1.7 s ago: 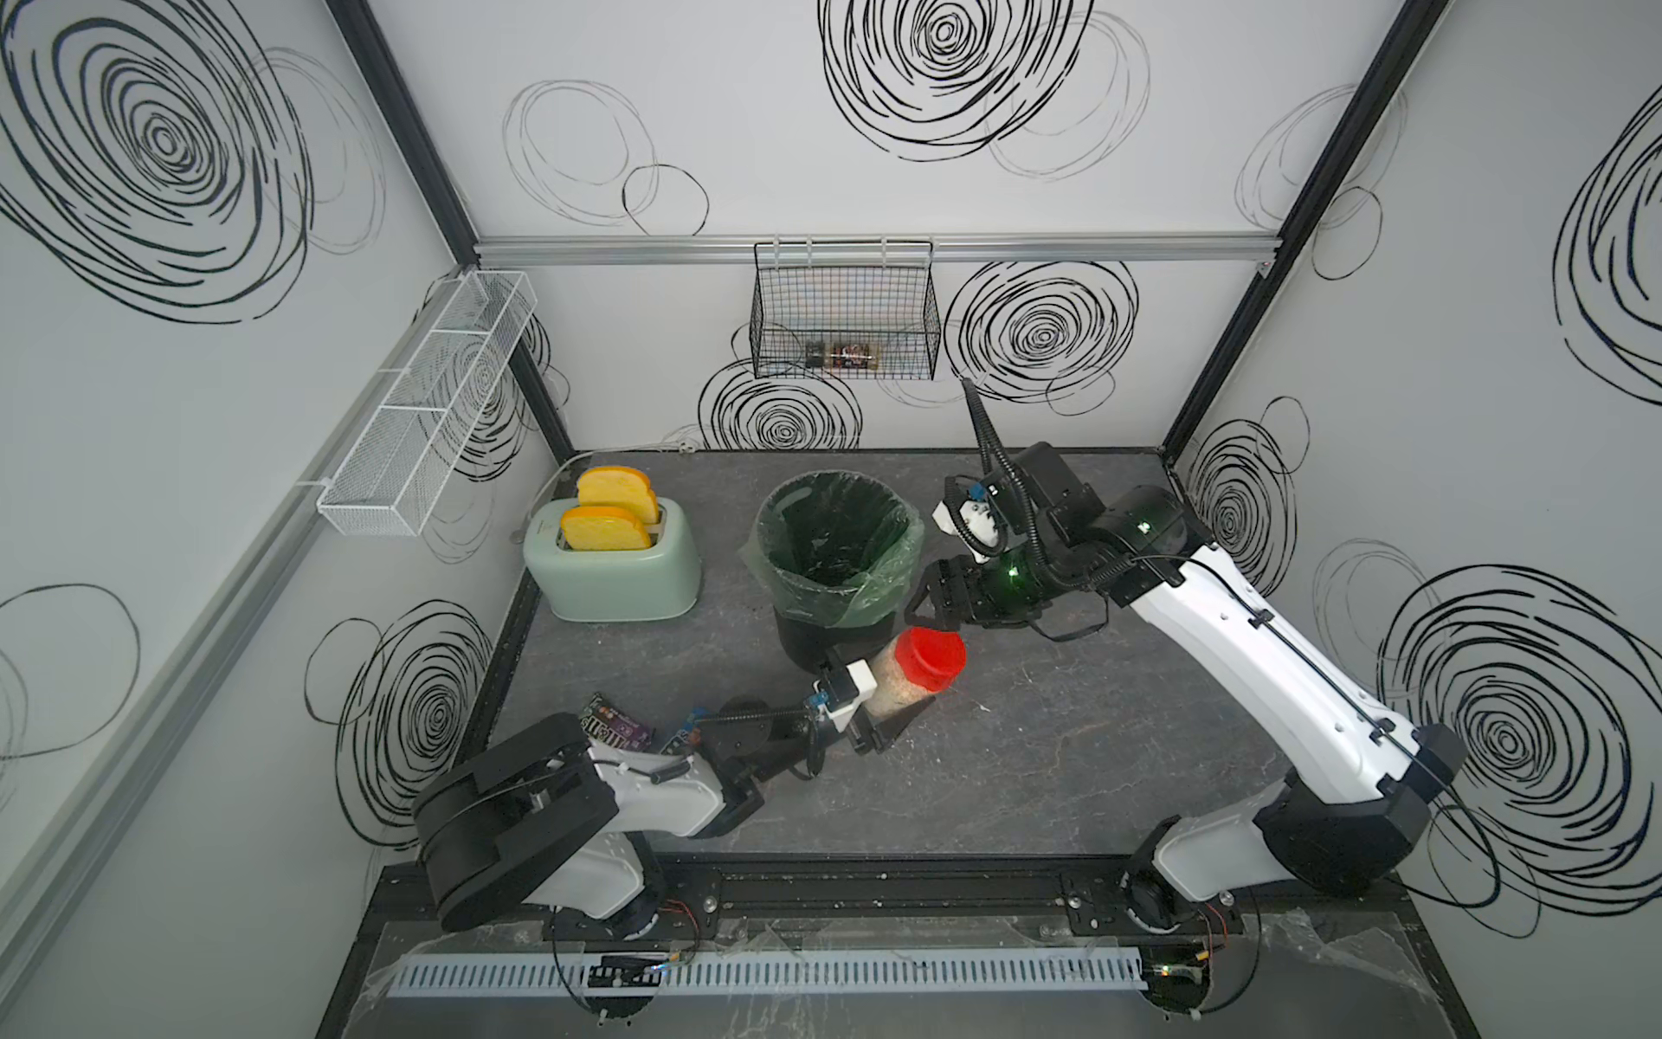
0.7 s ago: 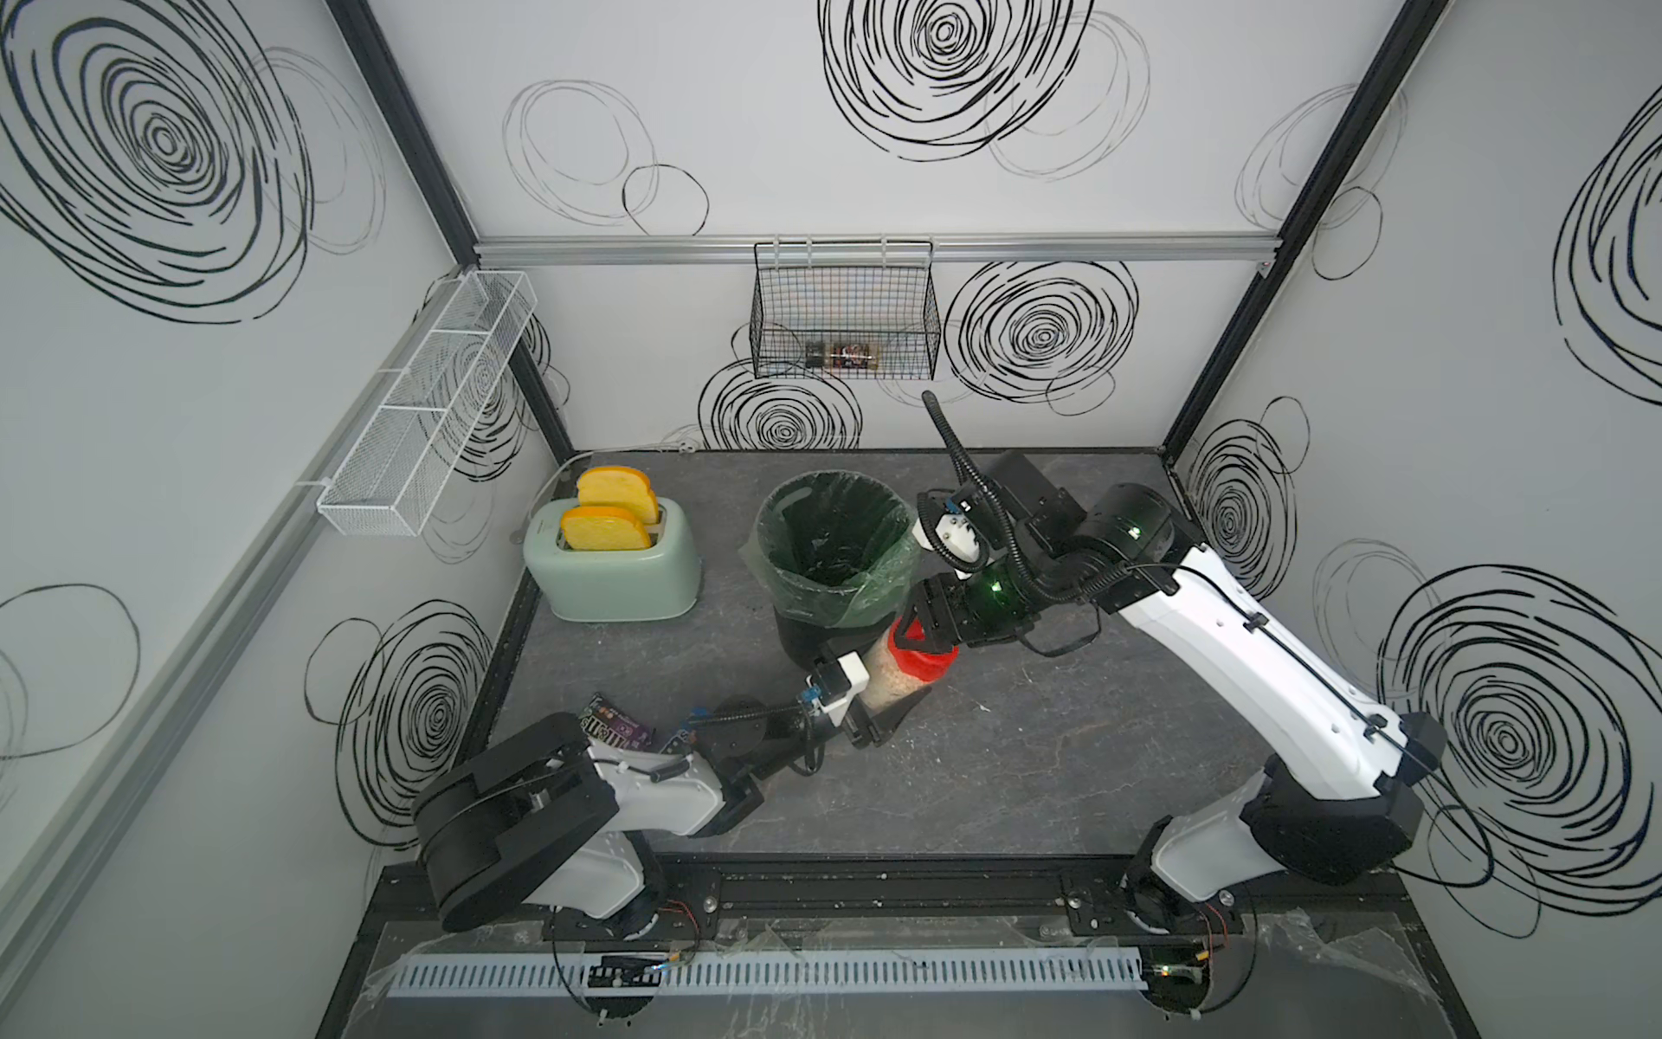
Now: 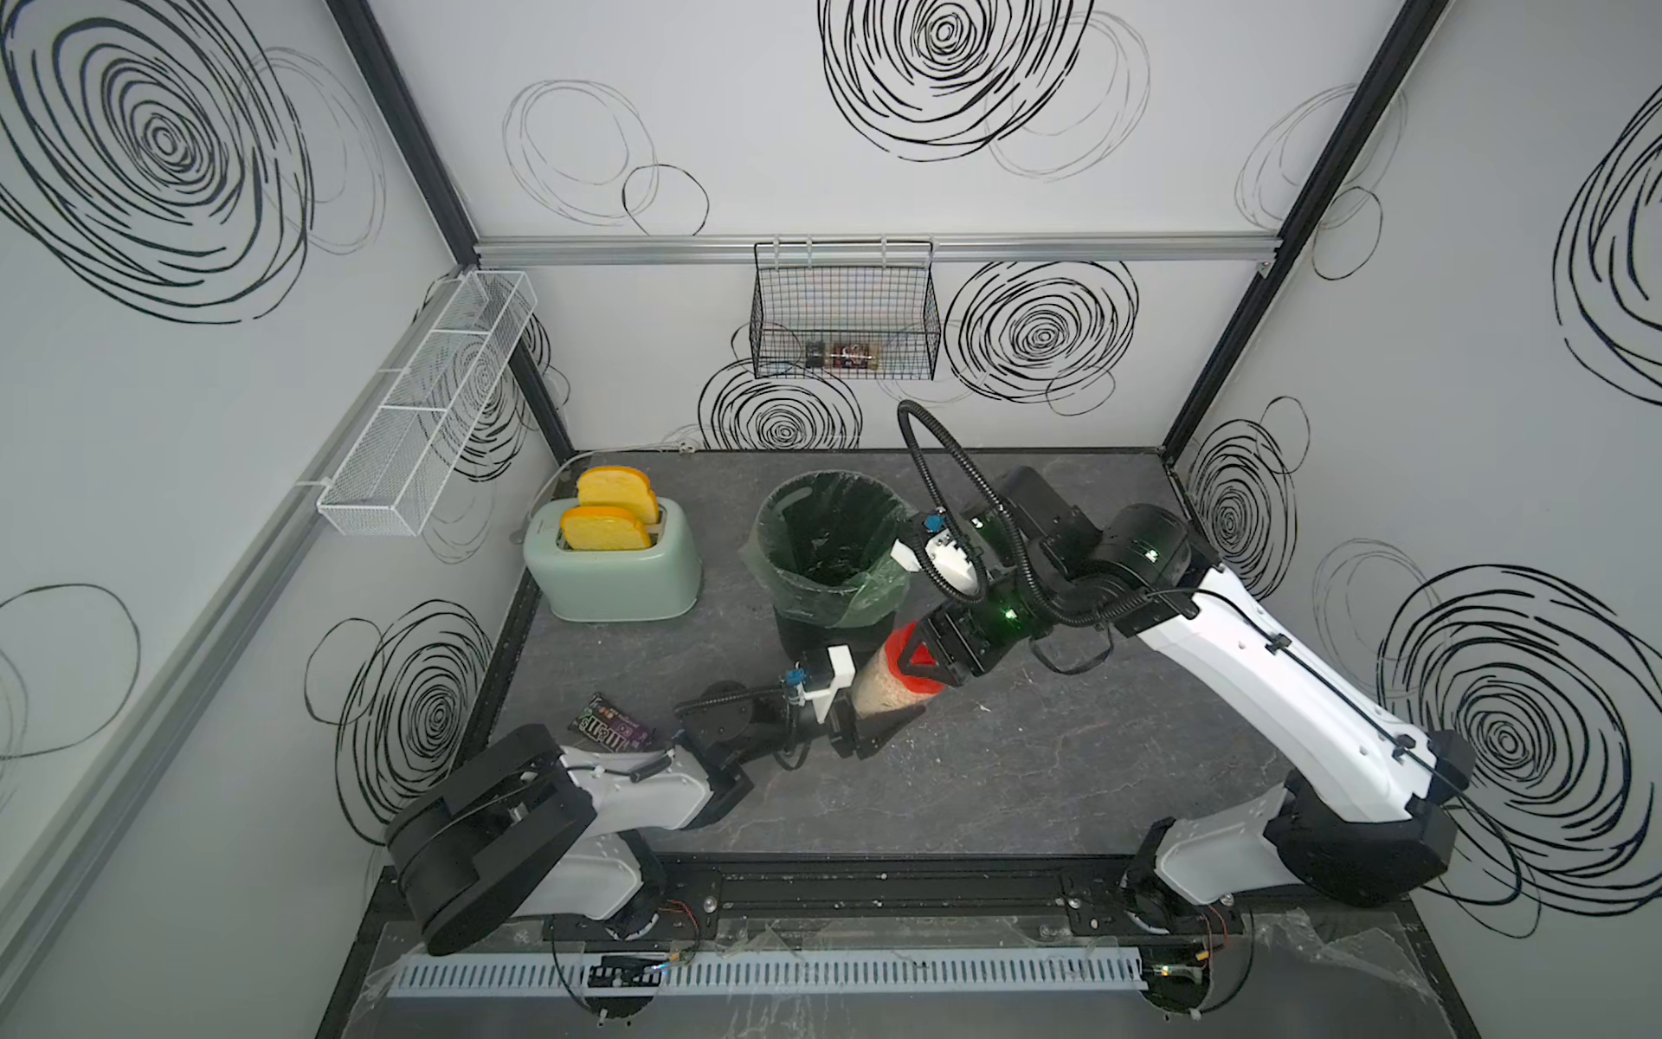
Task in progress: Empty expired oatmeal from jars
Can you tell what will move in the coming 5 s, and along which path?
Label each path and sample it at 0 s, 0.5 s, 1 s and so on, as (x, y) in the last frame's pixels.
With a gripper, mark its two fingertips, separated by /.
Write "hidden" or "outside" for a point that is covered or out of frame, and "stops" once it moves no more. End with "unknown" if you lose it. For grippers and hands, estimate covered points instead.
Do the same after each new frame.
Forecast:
clear oatmeal jar: (891, 675) (889, 681) (891, 682) (895, 679) (887, 668) (867, 654) (851, 647) stops
red jar lid: (917, 657) (917, 665) (925, 666) (958, 638) (1001, 626) (1027, 642) hidden (1021, 696) stops
robot's left gripper: (901, 647)/(922, 704) (899, 658)/(911, 718) (901, 669)/(910, 730) (896, 655)/(909, 717) (892, 645)/(905, 714) (864, 614)/(889, 682) (848, 613)/(876, 678) stops
robot's right gripper: (906, 664)/(938, 636) (905, 677)/(925, 635) (919, 695)/(928, 643) (944, 681)/(956, 627) (998, 625)/(1025, 580) (1029, 680)/(1058, 641) (1030, 699)/(1060, 668) (1012, 704)/(1038, 672) (997, 709)/(1021, 678) (996, 714)/(1028, 671) (1007, 674)/(1053, 626)

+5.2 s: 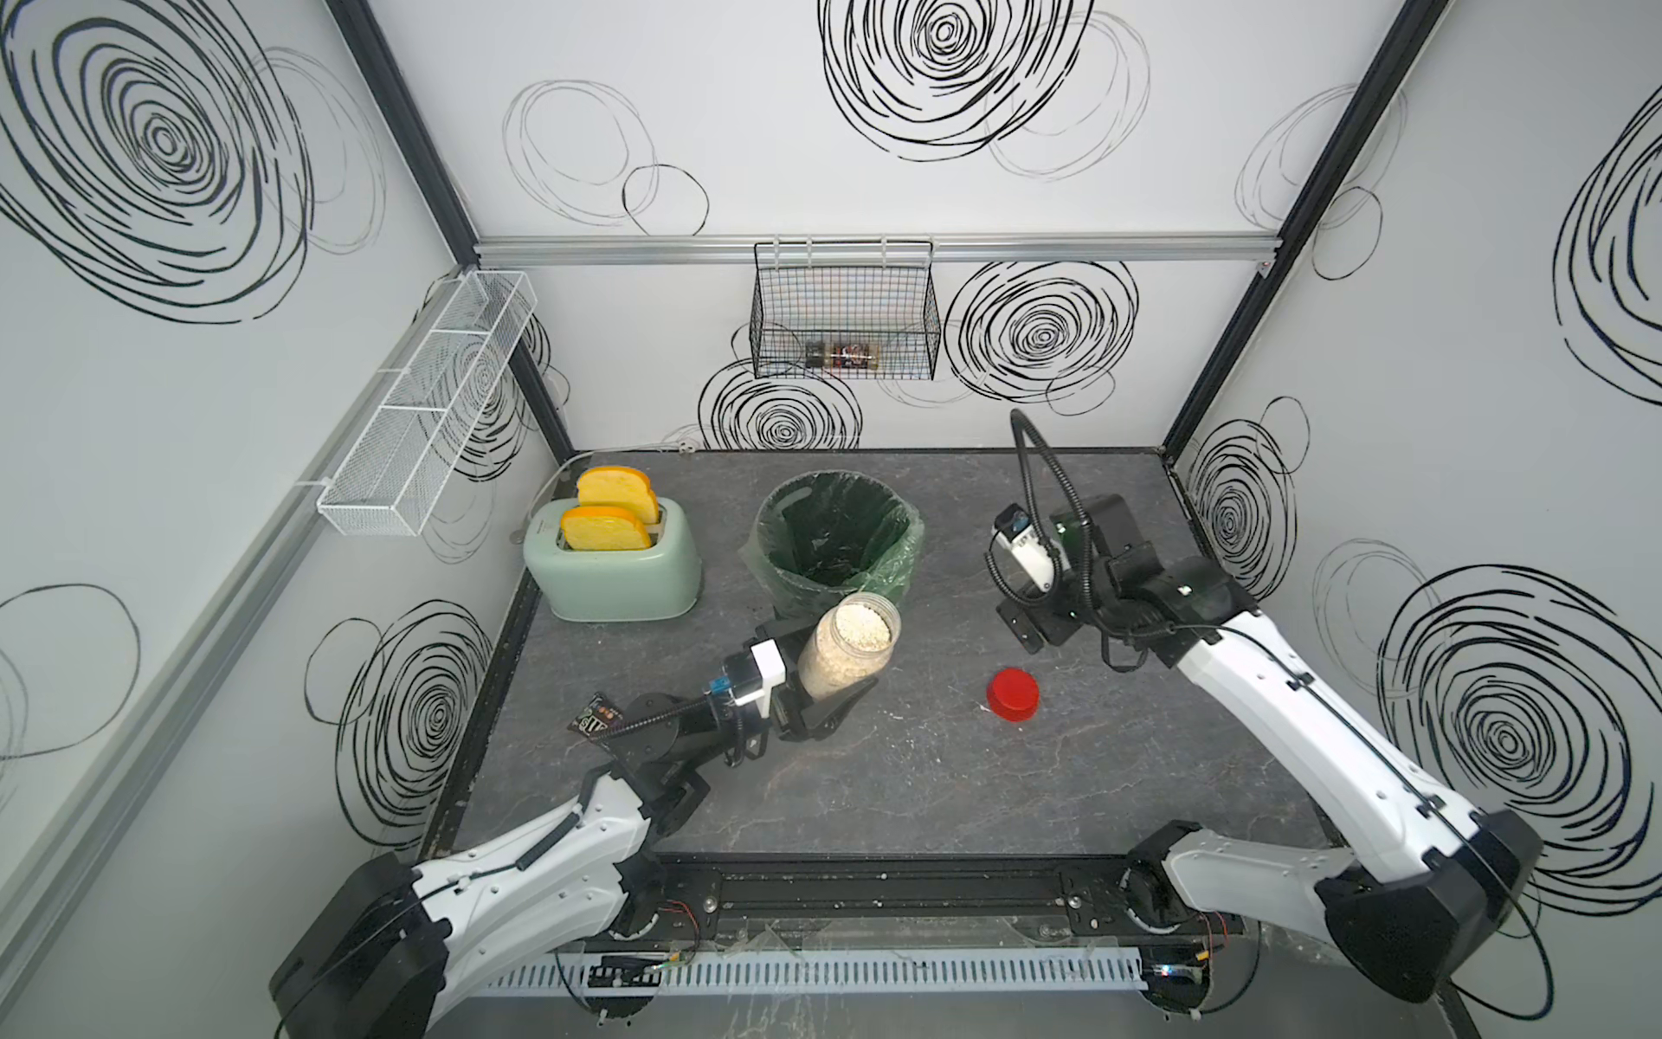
clear oatmeal jar: (849, 647) (858, 647) (860, 649) (862, 654) (865, 659) (896, 669) (963, 688) (980, 711) stops
robot's left gripper: (844, 614)/(874, 674) (858, 617)/(886, 676) (861, 616)/(889, 675) (866, 618)/(894, 678) (872, 623)/(898, 685) (866, 613)/(902, 694) (832, 628)/(873, 707) (840, 652)/(881, 727) (840, 663)/(883, 736) (846, 667)/(891, 739) (883, 657)/(937, 733)
robot's right gripper: (1003, 613)/(1058, 565) (899, 557)/(935, 504) (859, 653)/(879, 612) (869, 664)/(882, 635) (869, 659)/(871, 655) (909, 656)/(912, 651) (980, 687)/(982, 684) (973, 716)/(975, 713) (973, 726)/(976, 717) (969, 734)/(980, 701) (1007, 631)/(1046, 588)

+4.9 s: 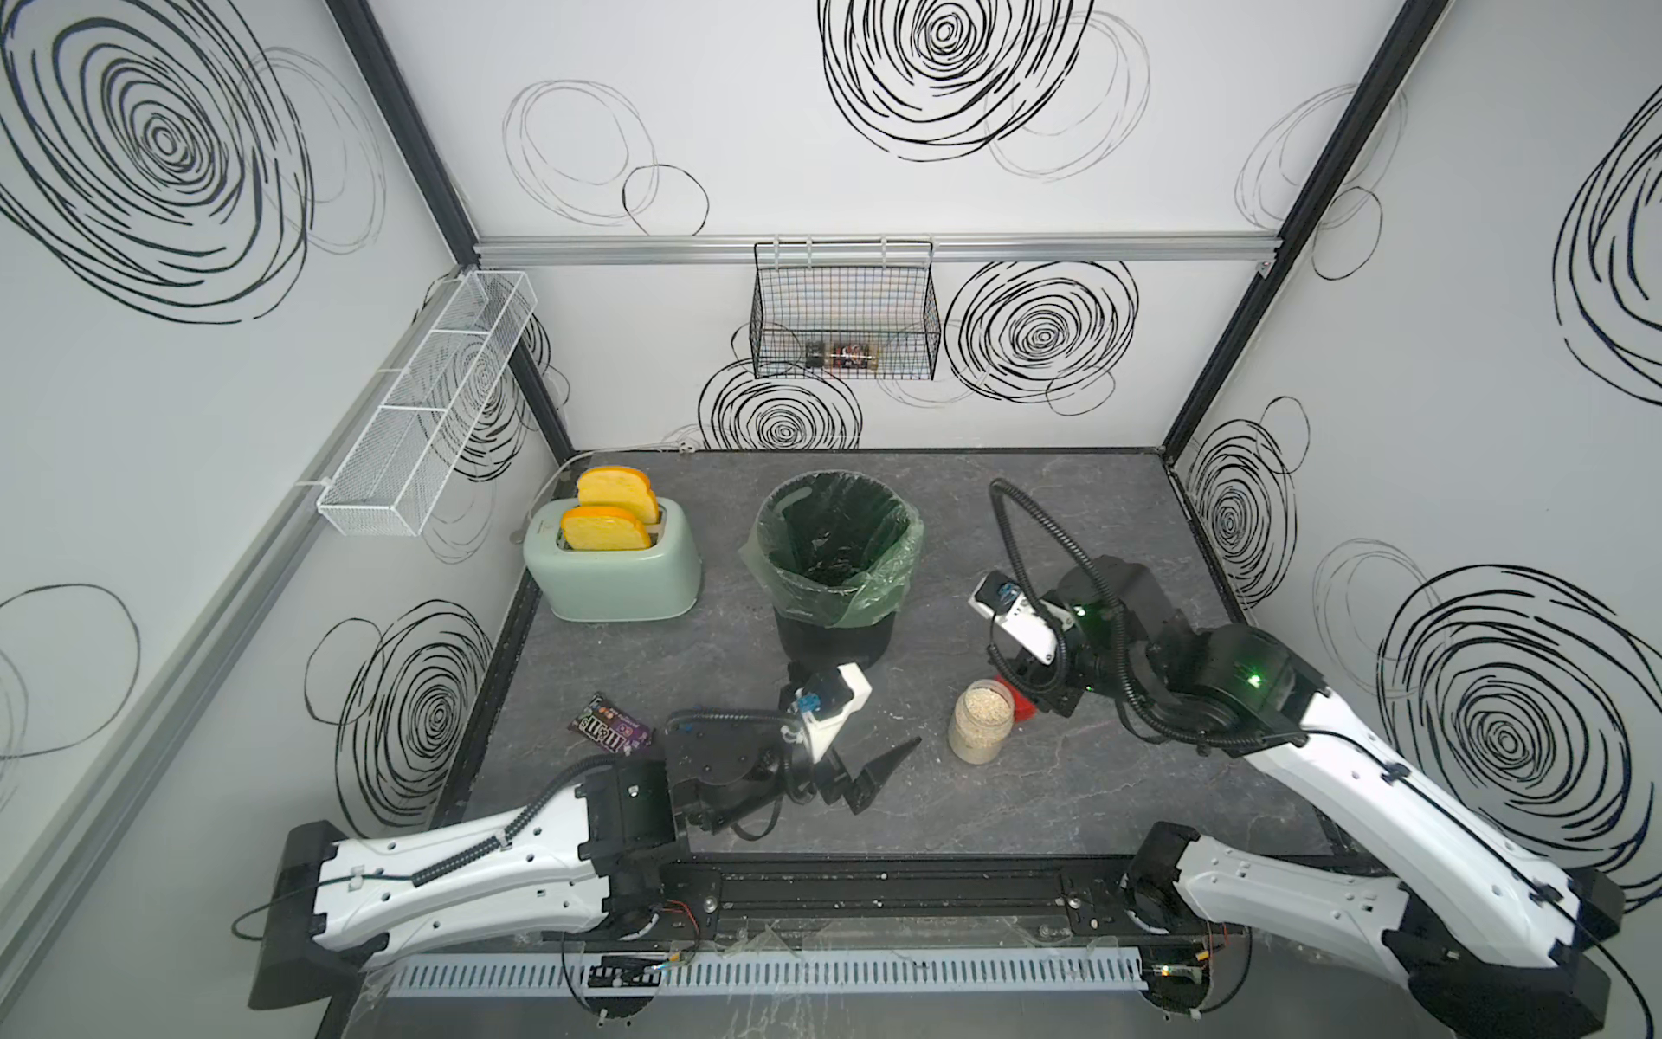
clear oatmeal jar: (979, 722) (979, 722) hidden (979, 722) (979, 722) (979, 722) (986, 728) (999, 697) (988, 637) stops
robot's left gripper: (867, 662)/(918, 738) (948, 679)/(1006, 752) (966, 686)/(1021, 742) (967, 668)/(1008, 701) (971, 667)/(996, 685) (968, 678)/(987, 692) (973, 695)/(978, 698) (993, 675)/(996, 677) (960, 603)/(963, 605) stops
robot's right gripper: (992, 663)/(1021, 616) (1041, 598)/(1111, 598) (1065, 624)/(1108, 666) (1077, 612)/(1107, 664) (1073, 641)/(1077, 703) (1081, 621)/(1089, 678) (1079, 626)/(1096, 678) (1079, 598)/(1135, 598) (1036, 669)/(1084, 599) (1001, 701)/(1033, 625) (970, 682)/(999, 606)

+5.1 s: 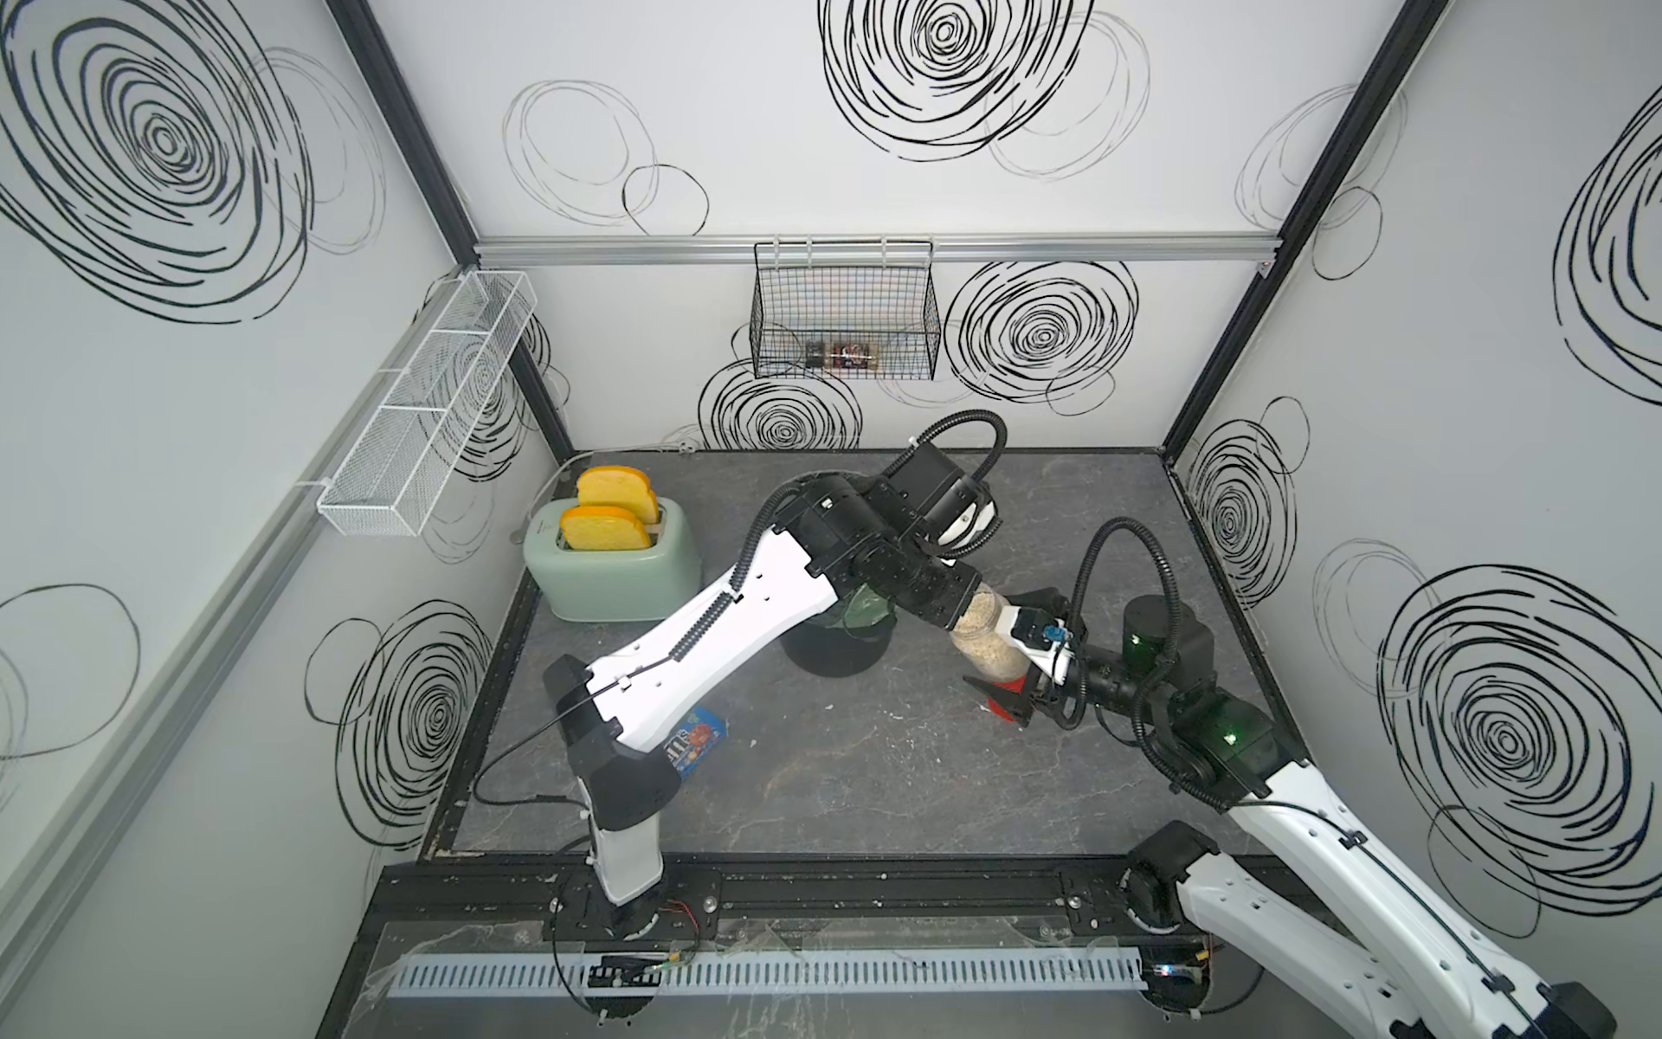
clear oatmeal jar: (987, 634) (987, 631) (987, 629) (963, 535) (917, 499) (904, 488) (893, 488) (887, 485) (879, 476) (867, 465) (865, 459)
robot's left gripper: (957, 604)/(961, 606) (955, 609)/(964, 613) (911, 552)/(952, 565) (773, 539)/(819, 544) (755, 610)/(797, 614) (763, 638)/(802, 641) (774, 649)/(812, 654) (780, 664)/(817, 672) stops
robot's right gripper: (964, 679)/(993, 603) (959, 662)/(981, 607) (963, 658)/(985, 605) (949, 566)/(973, 514) (915, 531)/(929, 477) (910, 519)/(912, 466) (912, 506)/(905, 457) (920, 492)/(908, 446) (914, 480)/(897, 437) (901, 462)/(878, 424) (895, 441)/(870, 407)

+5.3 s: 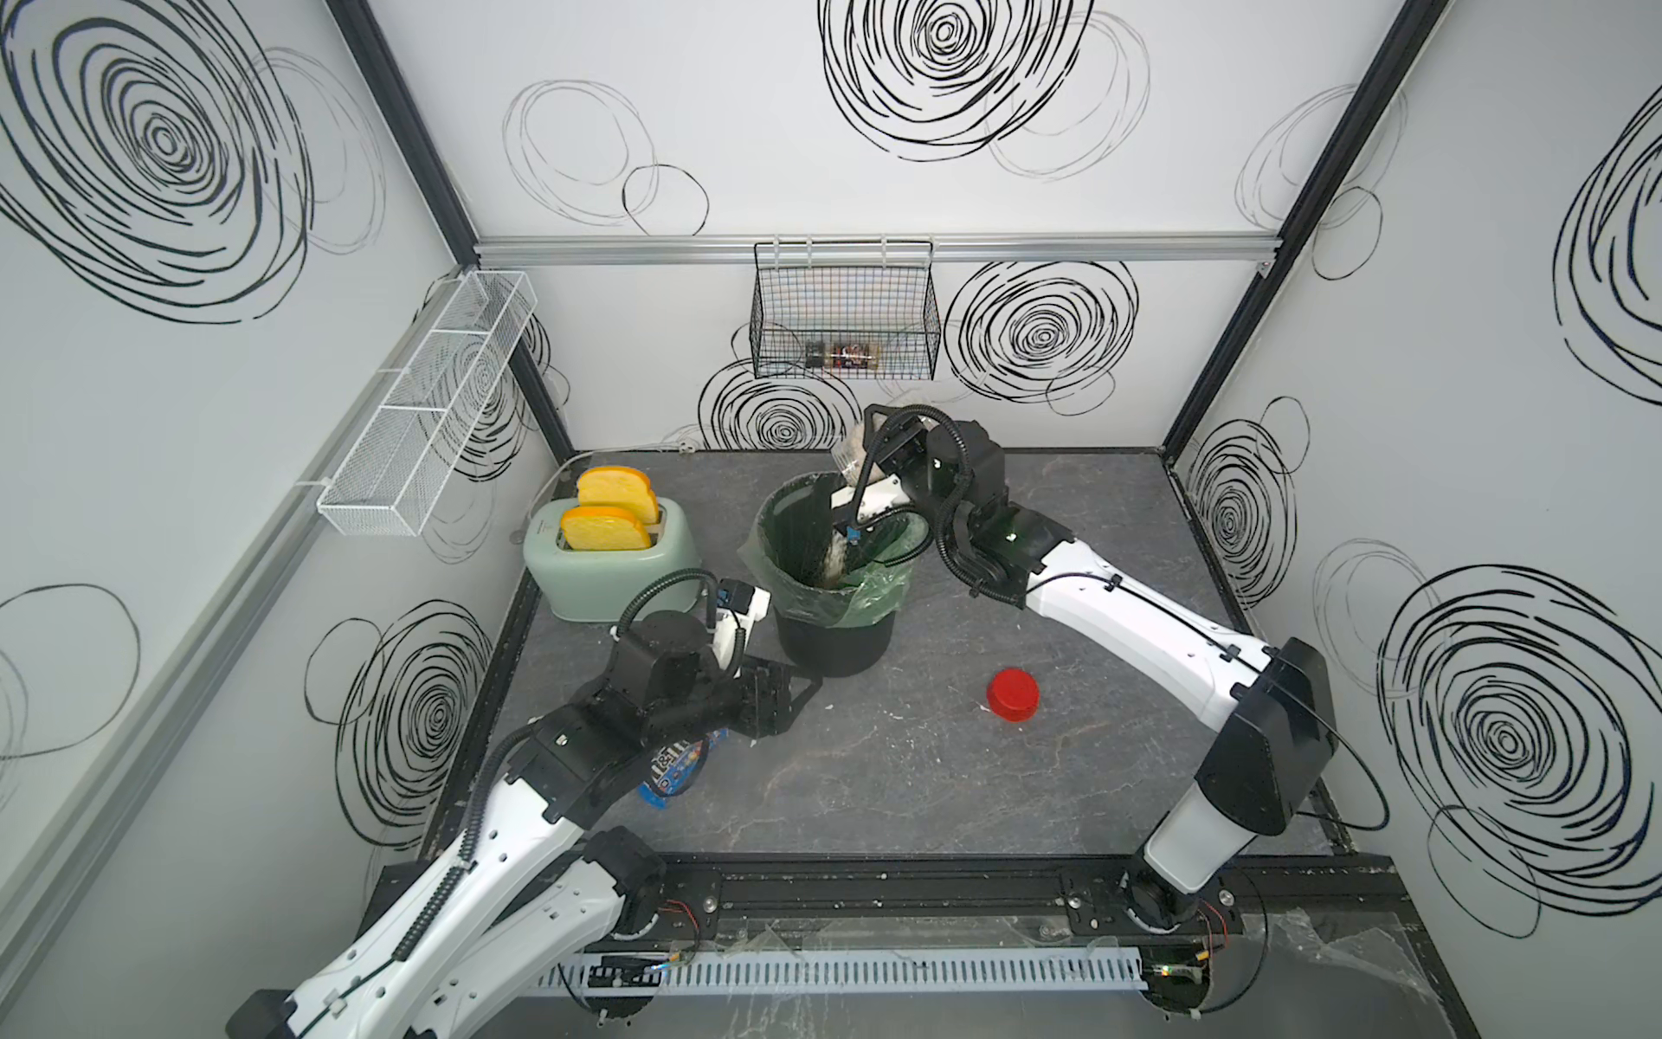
robot's left gripper: (786, 671)/(822, 681) (787, 671)/(823, 682) (791, 667)/(826, 678) (792, 666)/(827, 678) (791, 664)/(826, 677) (796, 667)/(831, 679) (805, 648)/(841, 660) (802, 647)/(839, 660) (796, 642)/(833, 654) stops

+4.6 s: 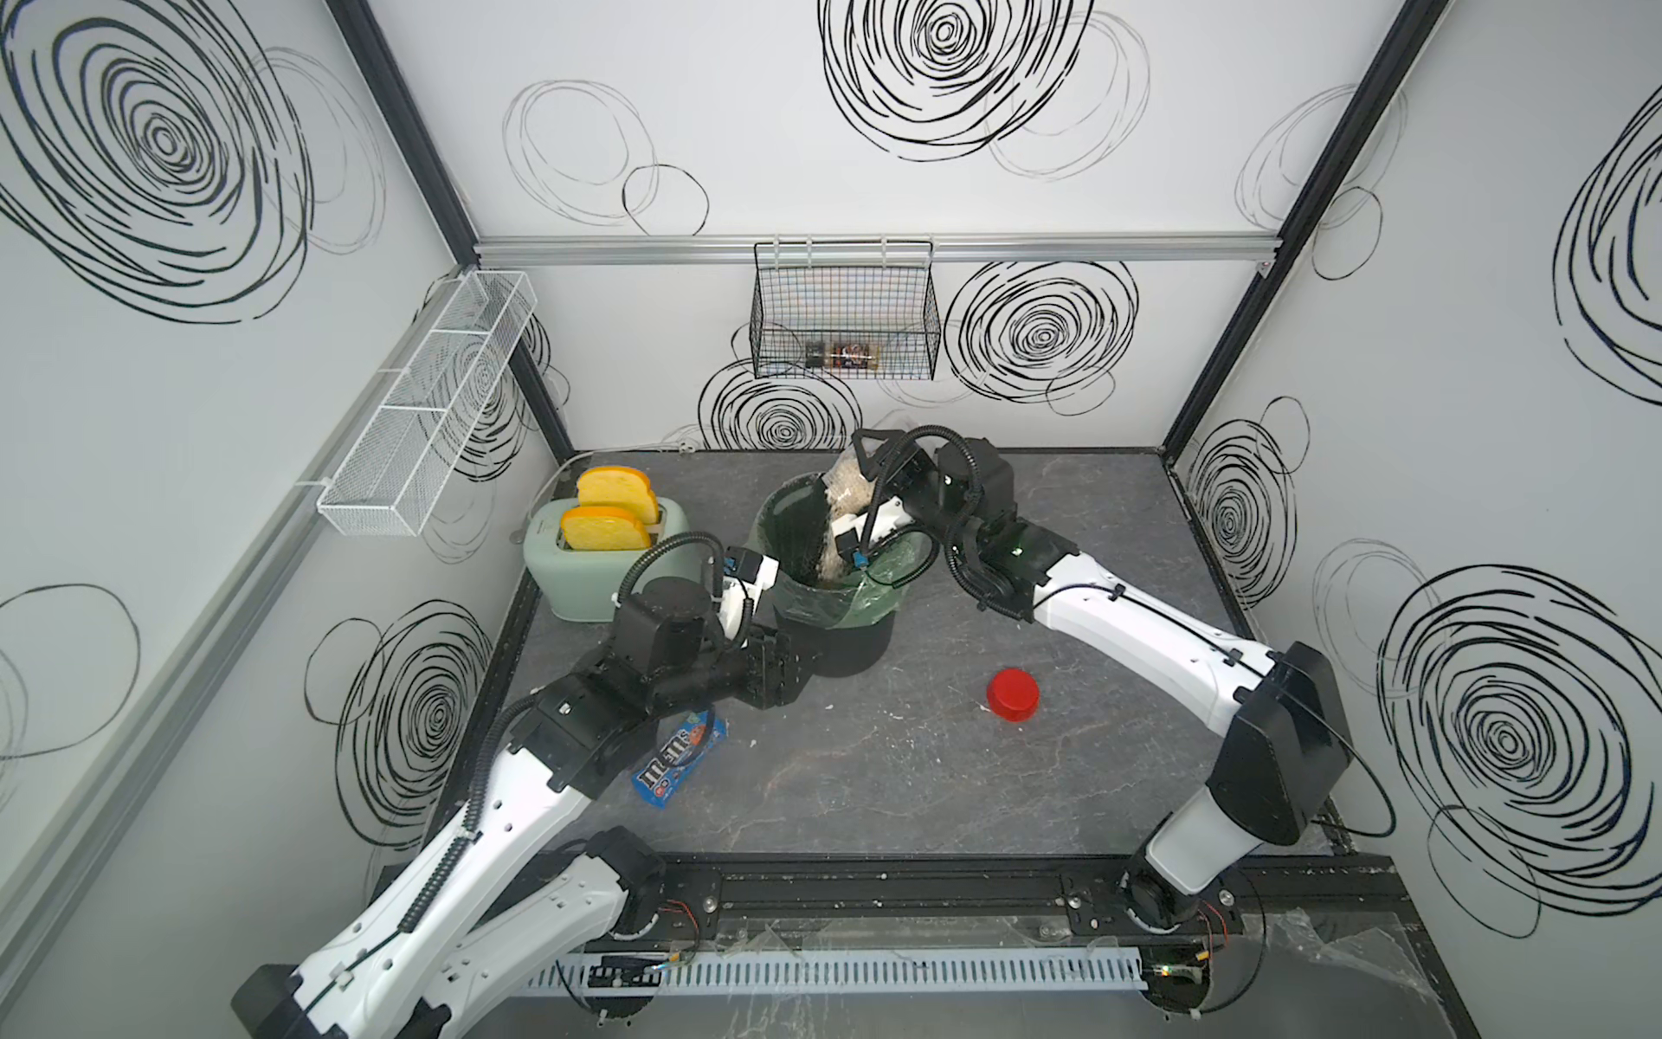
clear oatmeal jar: (862, 473) (861, 474) (864, 471) (865, 468) (858, 472) (866, 469) (868, 469) (875, 462) (907, 439) (900, 448) (873, 494)
robot's right gripper: (886, 460)/(862, 431) (888, 458)/(865, 428) (886, 461)/(862, 430) (888, 460)/(865, 428) (887, 461)/(865, 429) (886, 463)/(863, 431) (891, 463)/(867, 431) (893, 460)/(870, 427) (936, 412)/(913, 378) (920, 438)/(895, 405) (904, 435)/(882, 400)

